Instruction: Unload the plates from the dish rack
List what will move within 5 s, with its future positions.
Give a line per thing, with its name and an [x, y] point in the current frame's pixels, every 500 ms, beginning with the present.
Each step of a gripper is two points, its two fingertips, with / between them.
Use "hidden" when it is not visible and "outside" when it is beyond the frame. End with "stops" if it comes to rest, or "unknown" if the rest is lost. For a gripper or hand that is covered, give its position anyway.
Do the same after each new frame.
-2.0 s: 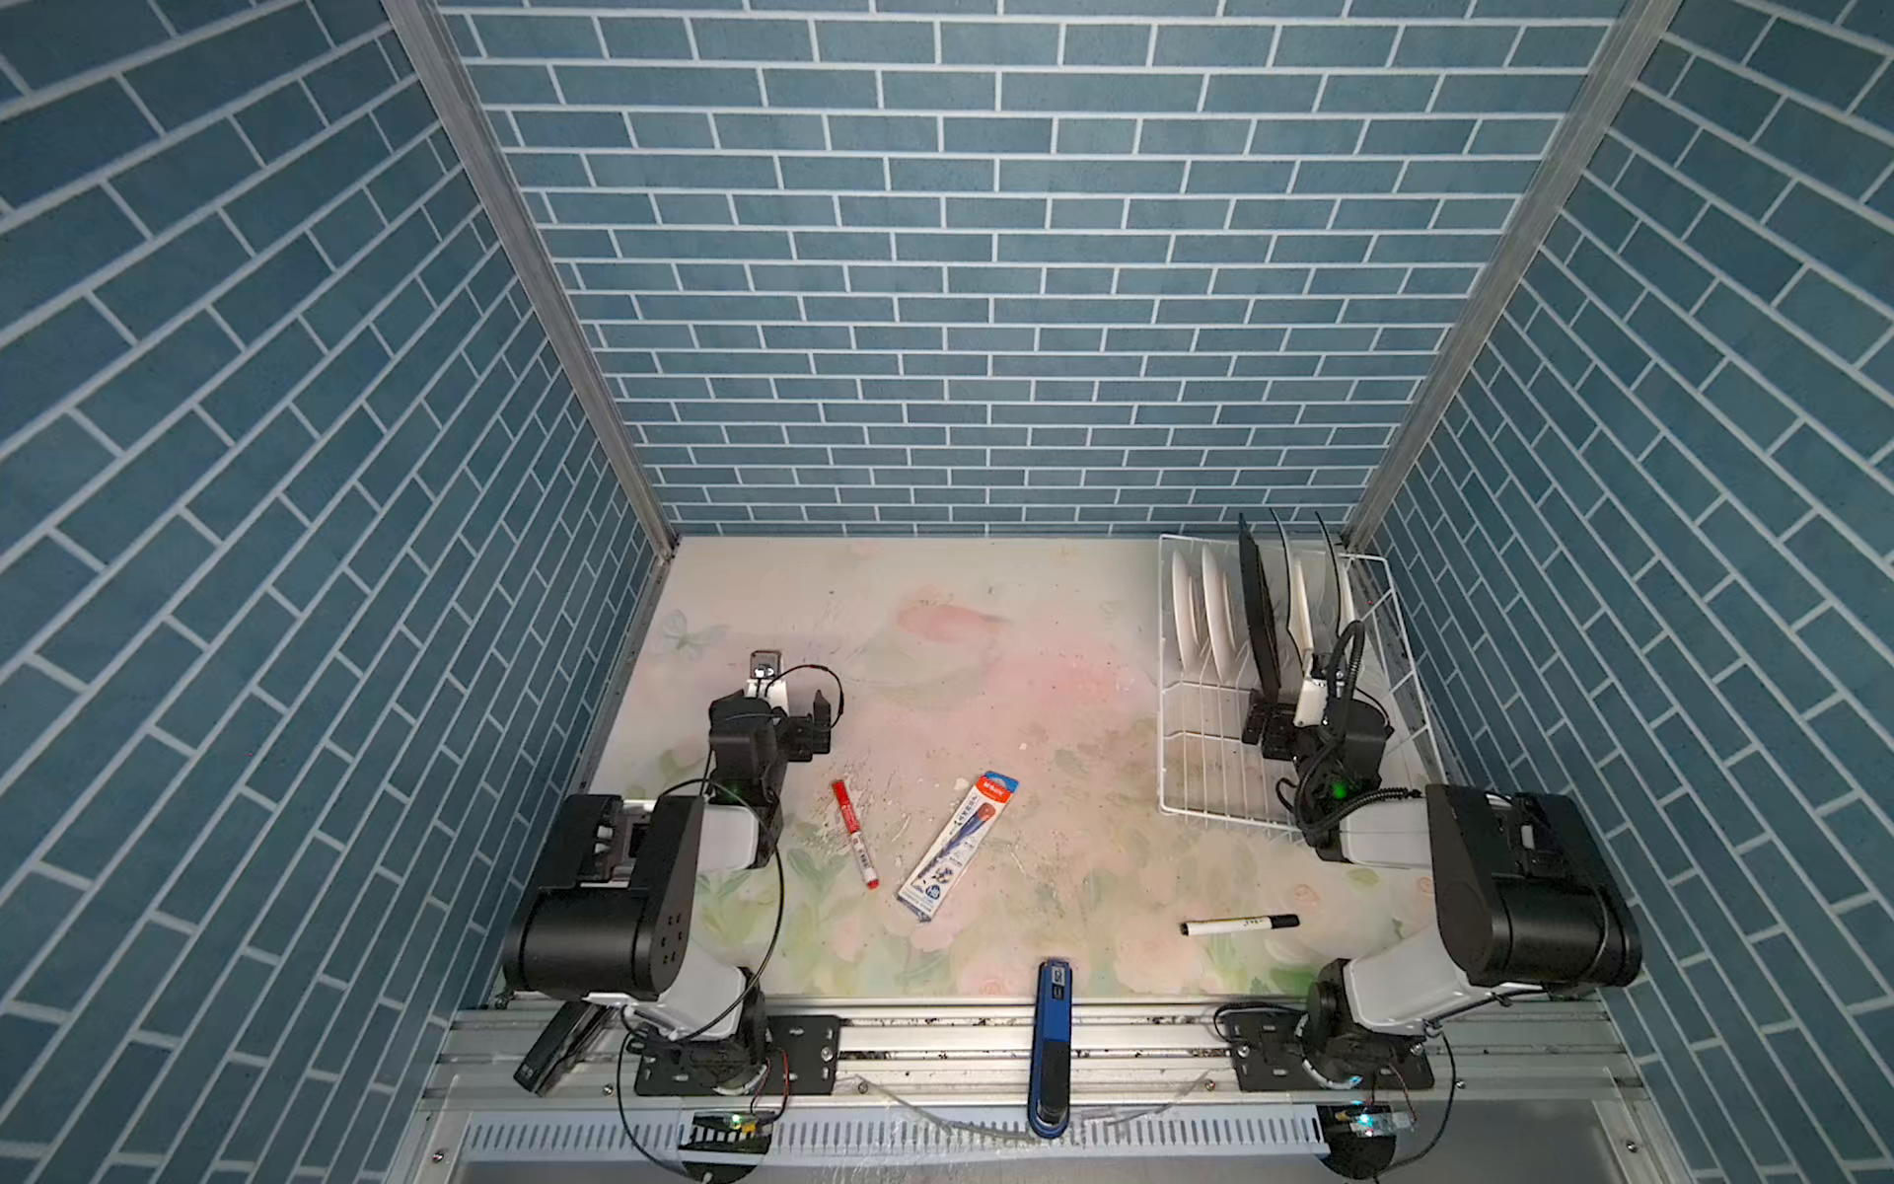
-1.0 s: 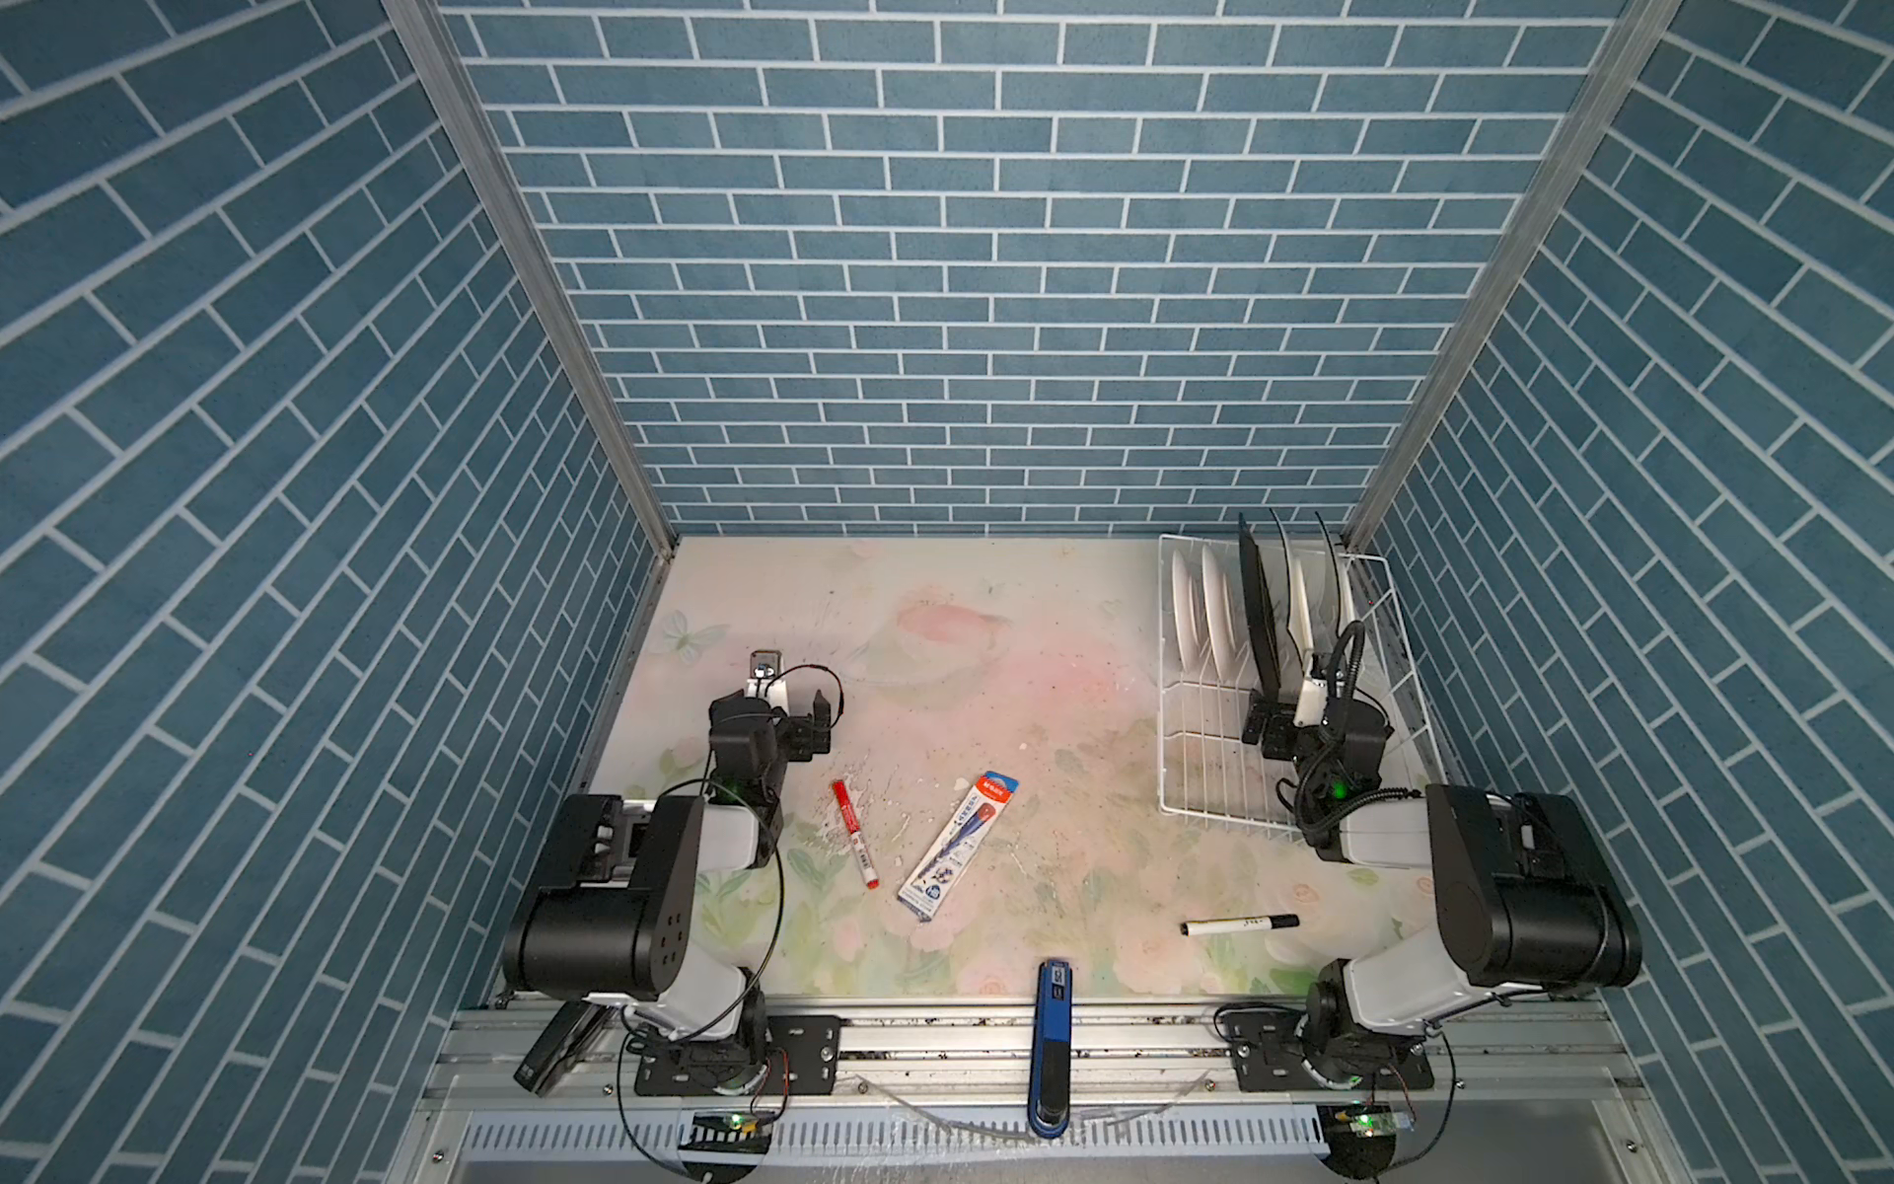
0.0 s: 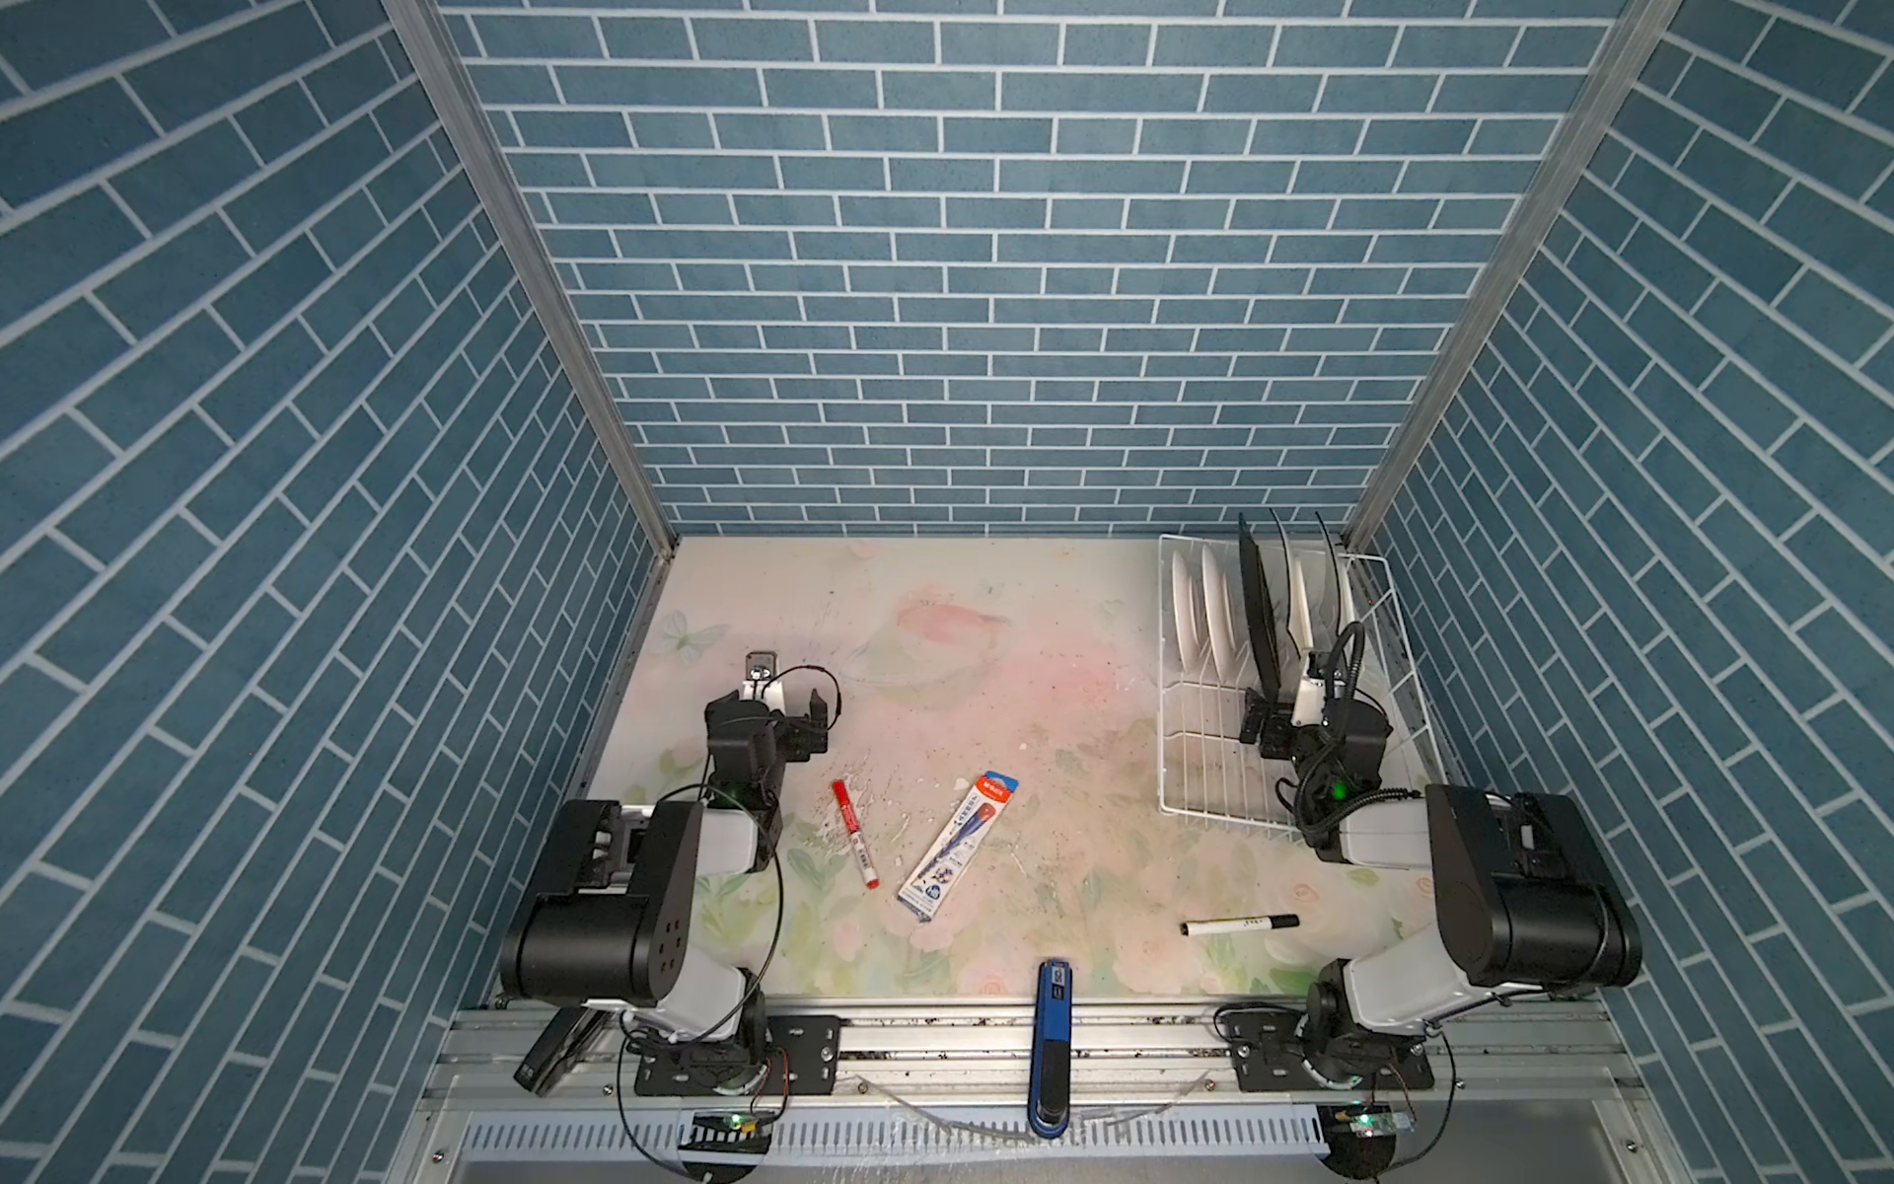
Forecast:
robot's left gripper: [742, 694]/[814, 694] [711, 683]/[789, 675] [706, 677]/[786, 665] [725, 664]/[807, 655] [741, 653]/[822, 643] [771, 674]/[847, 663] [818, 690]/[892, 686] [854, 701]/[927, 704] [858, 701]/[930, 705] [867, 693]/[939, 698] [874, 689]/[947, 695]
robot's right gripper: [1249, 693]/[1321, 698] [1245, 689]/[1317, 689] [1241, 695]/[1314, 692] [1239, 673]/[1314, 666] [1232, 669]/[1307, 658] [1262, 636]/[1343, 639] [1294, 619]/[1388, 632] [1331, 606]/[1416, 615] [1313, 596]/[1378, 596] [1328, 602]/[1374, 599] [1334, 600]/[1366, 597]

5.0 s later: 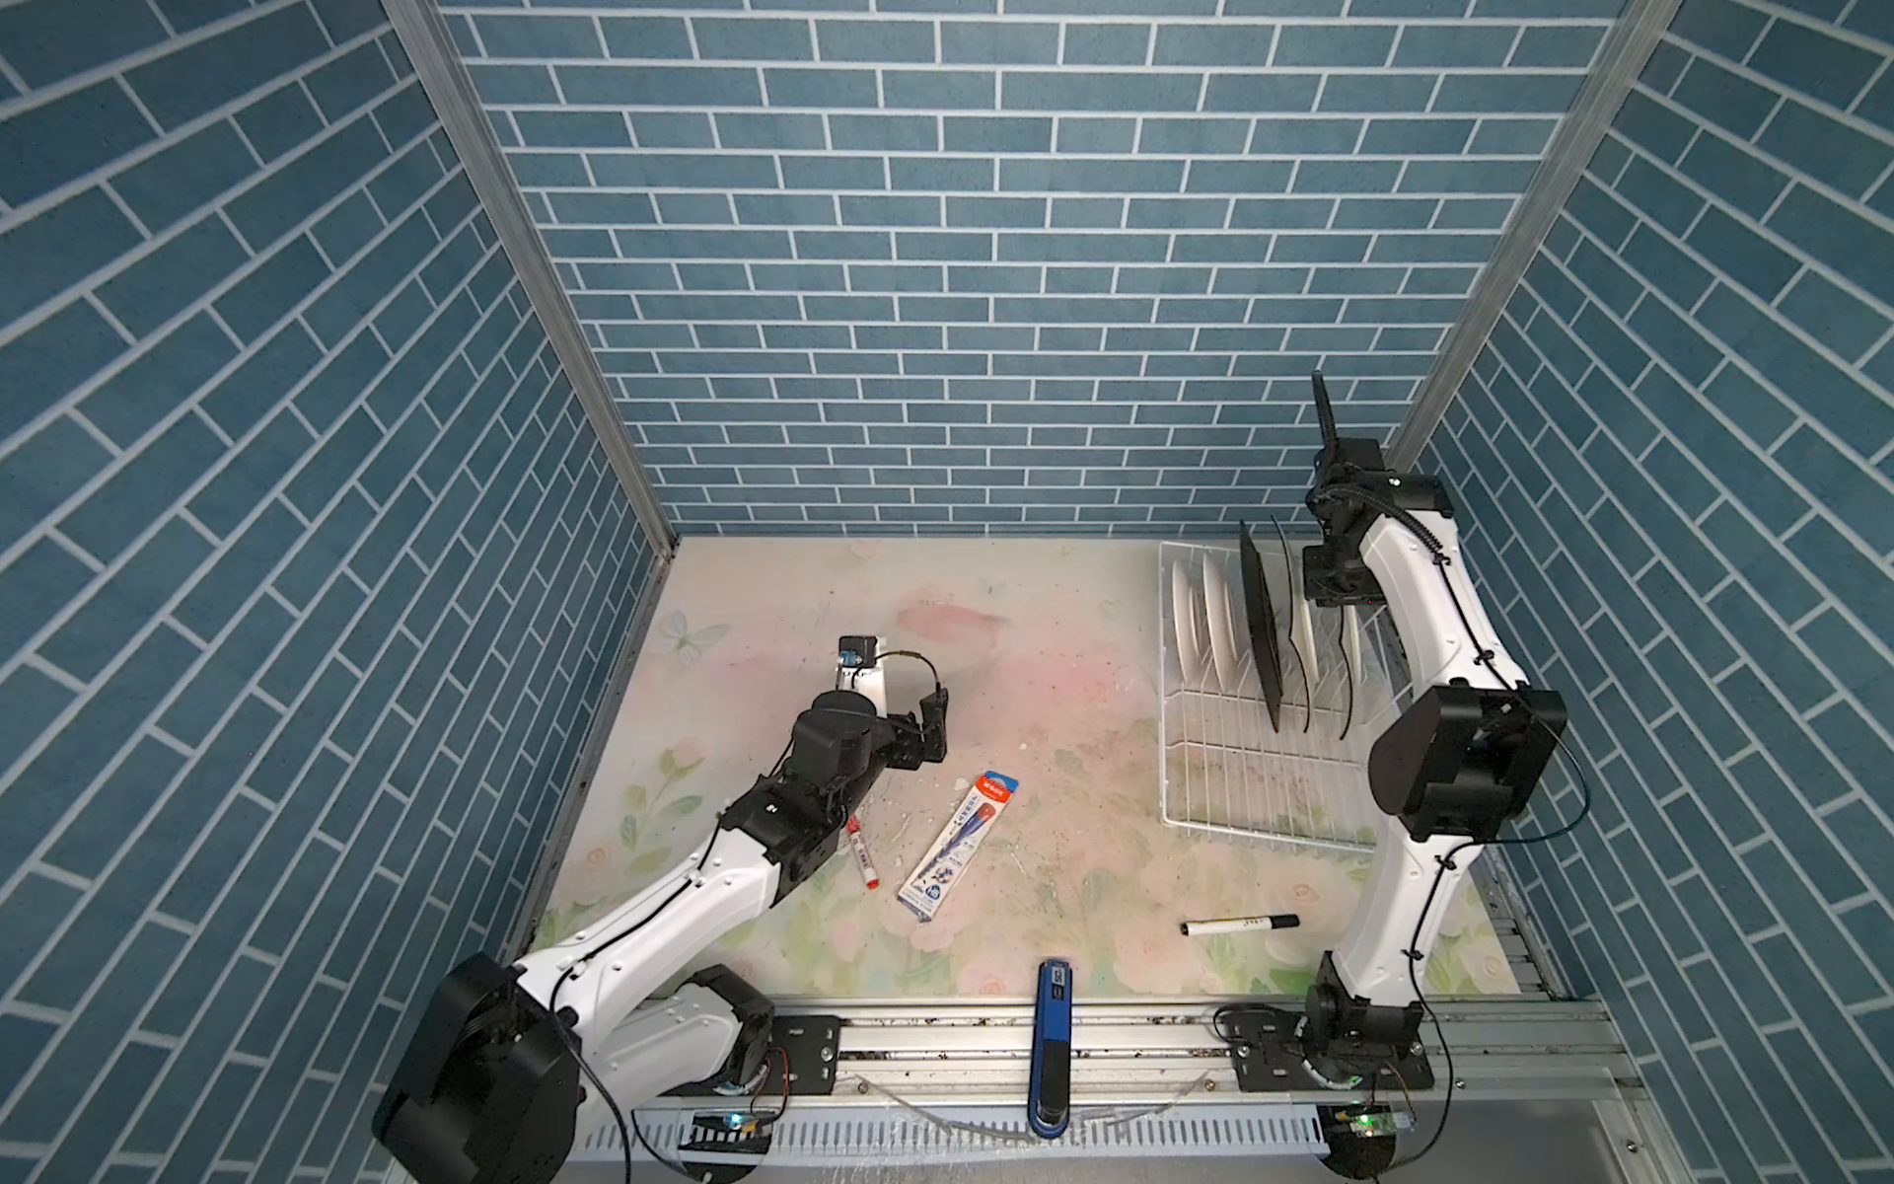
white square plate with black rim: [1344, 630] [1344, 630] [1344, 630] [1346, 630] [1345, 630] [1341, 628] [1341, 625] [1346, 619] [1353, 613] [1357, 602] [1362, 588]
robot's right gripper: [1335, 600]/[1366, 598] [1339, 600]/[1362, 598] [1340, 601]/[1357, 599] [1349, 600]/[1361, 598] [1343, 600]/[1353, 597] [1340, 596]/[1351, 594] [1340, 590]/[1351, 588] [1348, 581]/[1359, 578] [1355, 572]/[1366, 569] [1354, 560]/[1365, 557] [1363, 545]/[1375, 541]

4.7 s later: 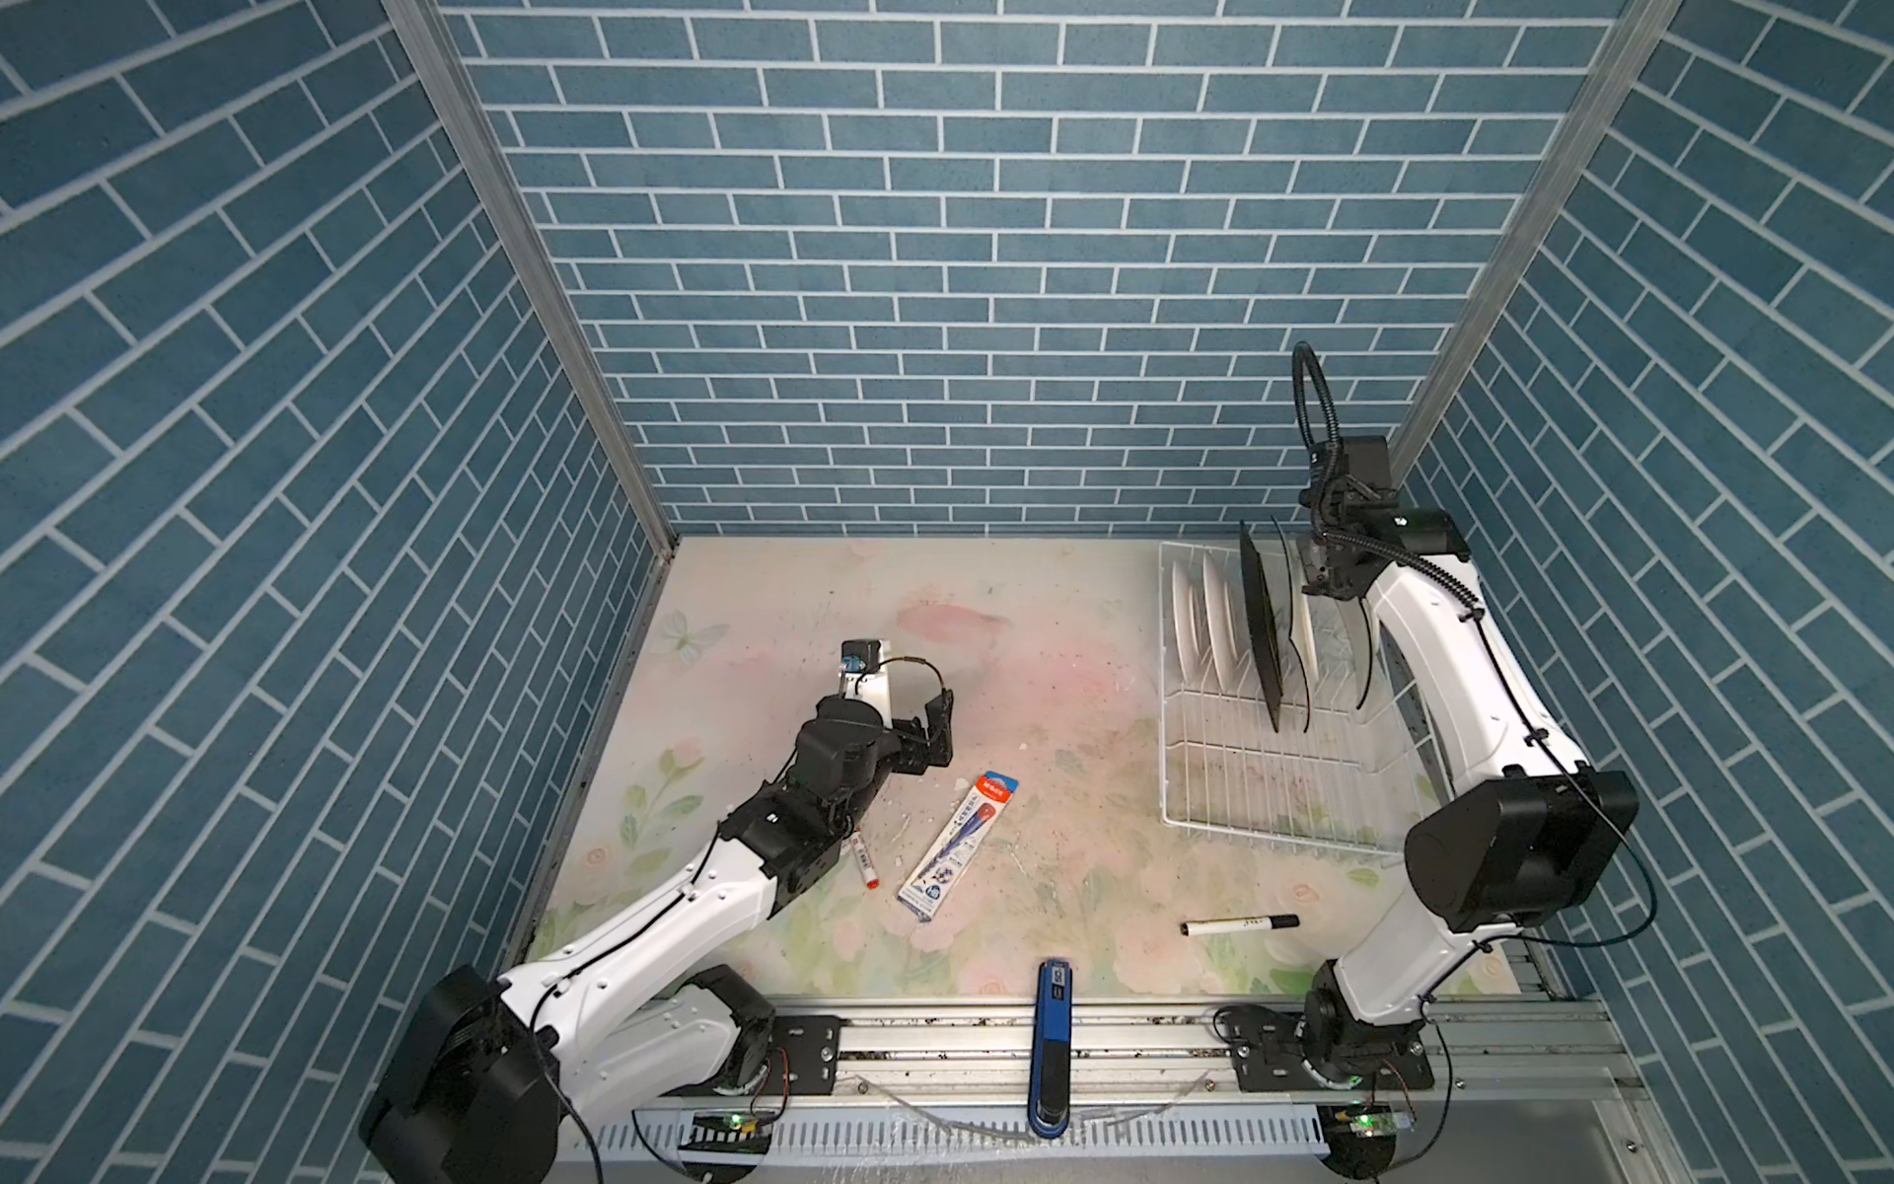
white square plate with black rim: [1358, 598] [1364, 582] [1370, 565] [1341, 558] [1305, 565] [1264, 577] [1201, 589] [1122, 586] [1079, 563] [1036, 539] [1000, 514]
robot's left gripper: [877, 690]/[951, 696] [875, 692]/[951, 699] [864, 694]/[942, 700] [862, 702]/[941, 709] [857, 711]/[936, 717] [847, 719]/[928, 725] [888, 731]/[963, 741] [897, 728]/[962, 728] [895, 701]/[944, 684] [906, 672]/[938, 647] [916, 636]/[934, 605]
robot's right gripper: [1355, 555]/[1366, 552] [1364, 538]/[1376, 534] [1385, 526]/[1398, 521] [1362, 529]/[1376, 524] [1332, 554]/[1345, 549] [1295, 563]/[1308, 559] [1238, 582]/[1250, 579] [1166, 579]/[1176, 577] [1117, 567]/[1125, 568] [1086, 549]/[1091, 552] [1056, 533]/[1061, 535]

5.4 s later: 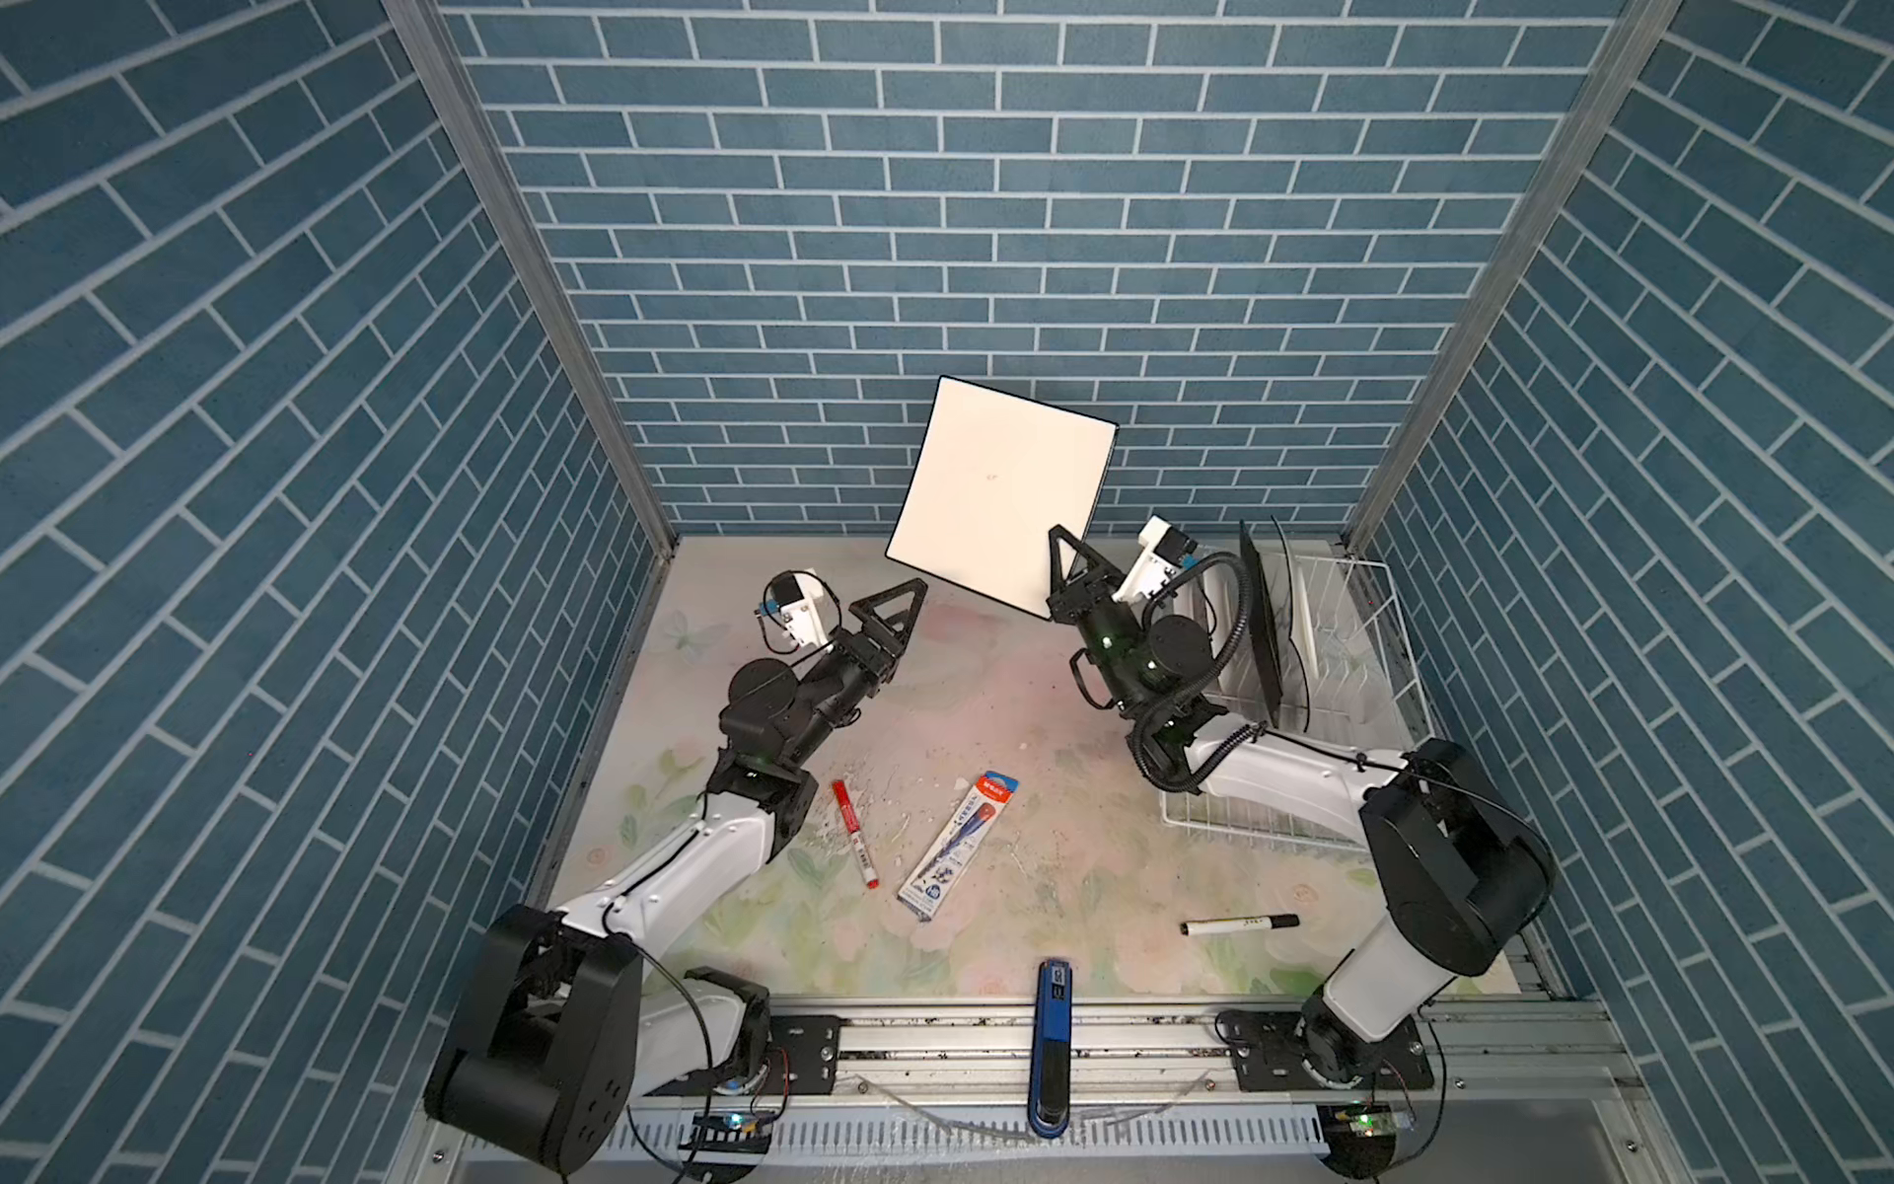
white square plate with black rim: [1000, 497] [991, 500] [988, 502] [979, 503] [978, 502] [979, 499] [977, 494] [977, 490] [977, 485] [962, 498] [938, 518]
robot's left gripper: [911, 613]/[923, 585] [911, 598]/[918, 573] [914, 589]/[916, 567] [933, 577]/[934, 559] [936, 568]/[937, 557] [938, 566]/[939, 551] [939, 552]/[939, 540] [939, 548]/[938, 545] [936, 545]/[936, 542] [931, 552]/[931, 549] [900, 572]/[900, 569]

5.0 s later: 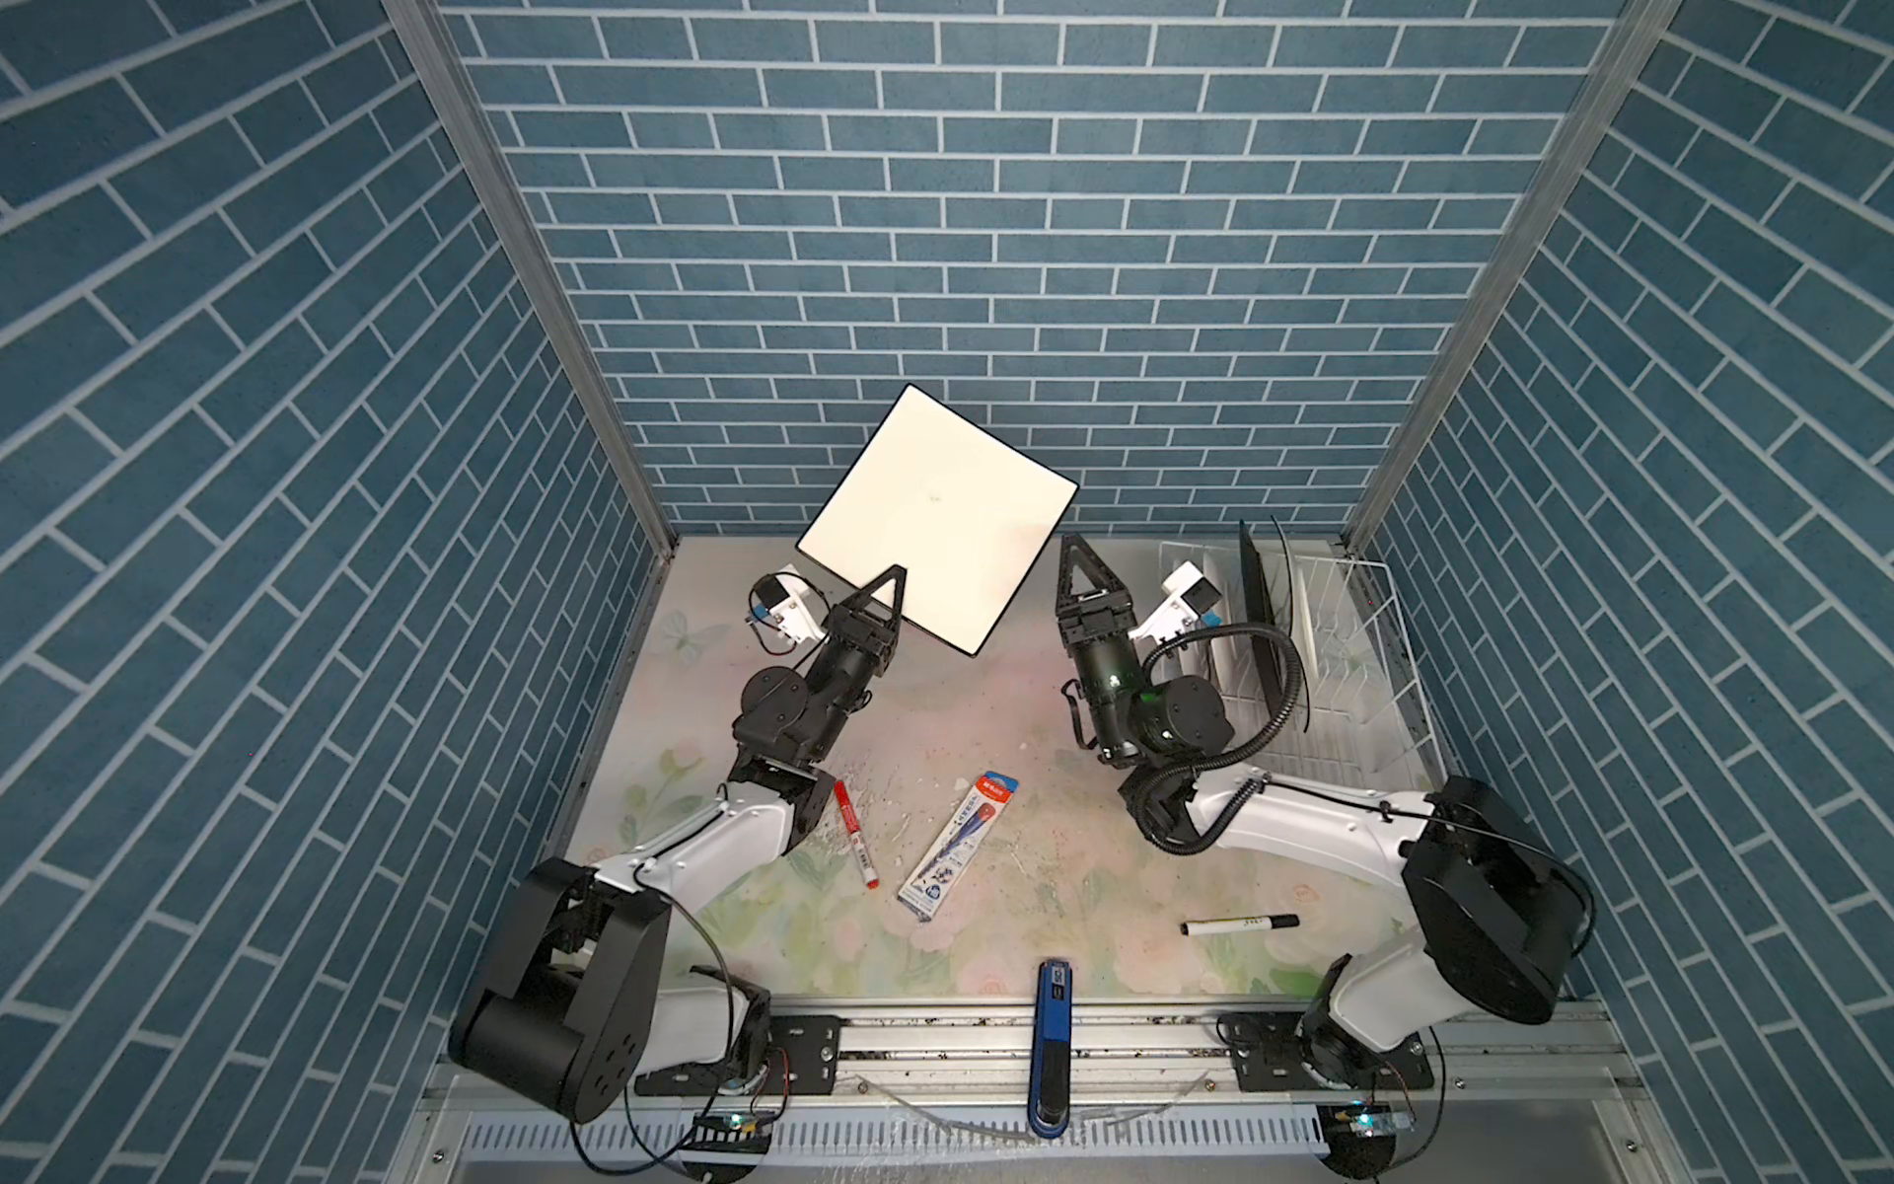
white square plate with black rim: [938, 518] [882, 546] [814, 562] [772, 575] [752, 591] [739, 602] [720, 595] [727, 601] [734, 613] stops
robot's left gripper: [900, 572]/[900, 569] [851, 596]/[852, 591] [794, 611]/[796, 604] [754, 619]/[755, 612] [748, 638]/[748, 631] [733, 643]/[732, 637] [716, 635]/[715, 628] [719, 641]/[718, 634] [723, 651]/[723, 644] stops
robot's right gripper: [1070, 535]/[1070, 553] [1111, 564]/[1108, 581] [1076, 588]/[1098, 613] [1024, 611]/[1076, 630] [1013, 627]/[1073, 643] [995, 632]/[1057, 647] stops

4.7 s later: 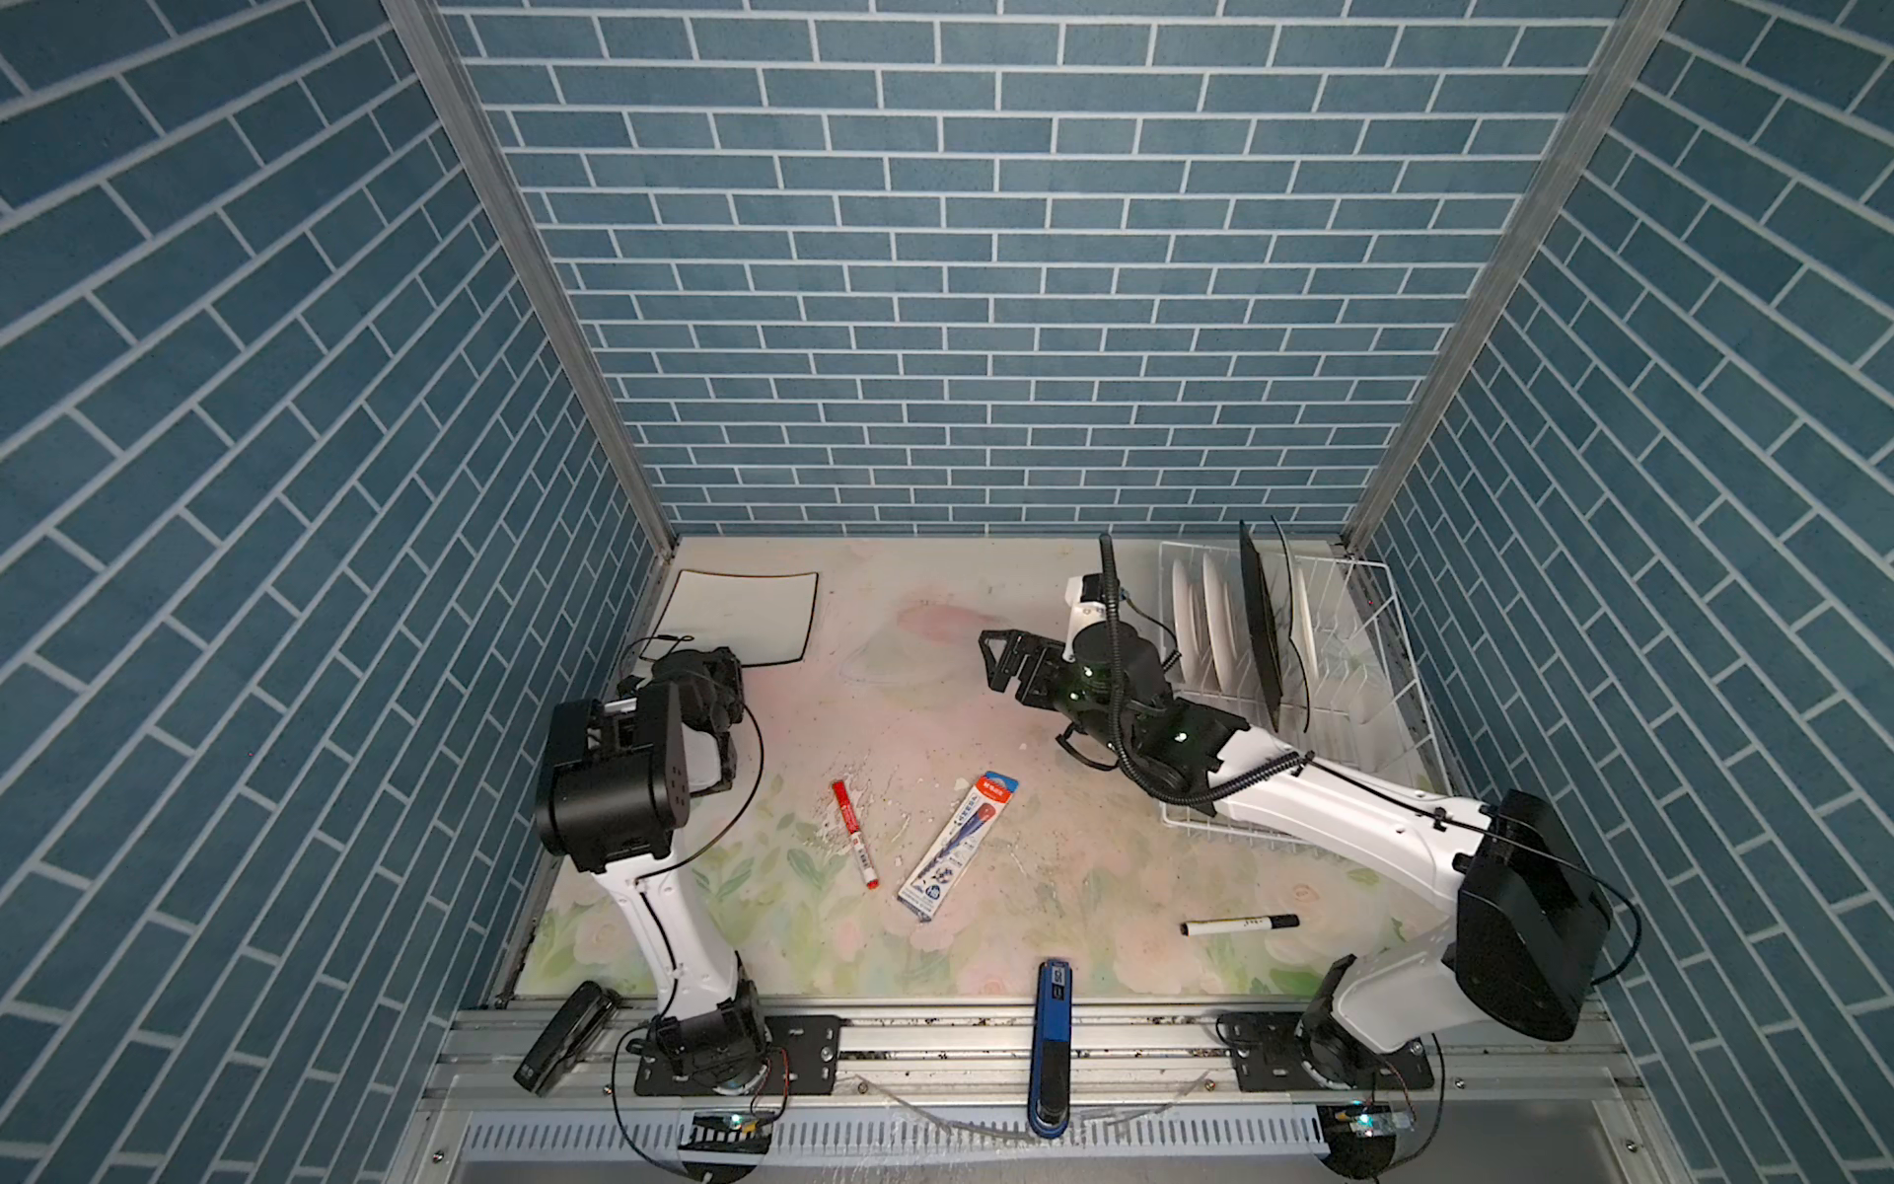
robot's left gripper: [724, 655]/[724, 648] [725, 659]/[724, 652] [724, 662]/[719, 630] [728, 675]/[721, 634] [724, 680]/[720, 634] [728, 695]/[724, 646] [730, 714]/[727, 662] [744, 700]/[758, 647] [763, 647]/[812, 613] [831, 647]/[891, 637] [856, 653]/[917, 649]
robot's right gripper: [983, 636]/[1044, 651] [983, 636]/[1044, 652] [983, 636]/[1044, 652] [986, 630]/[1046, 646] [993, 633]/[1053, 649] [1009, 640]/[1068, 657] [1042, 652]/[1102, 670] [1109, 686]/[1180, 698] [1209, 692]/[1306, 692] [1298, 601]/[1409, 597] [1310, 598]/[1395, 593]

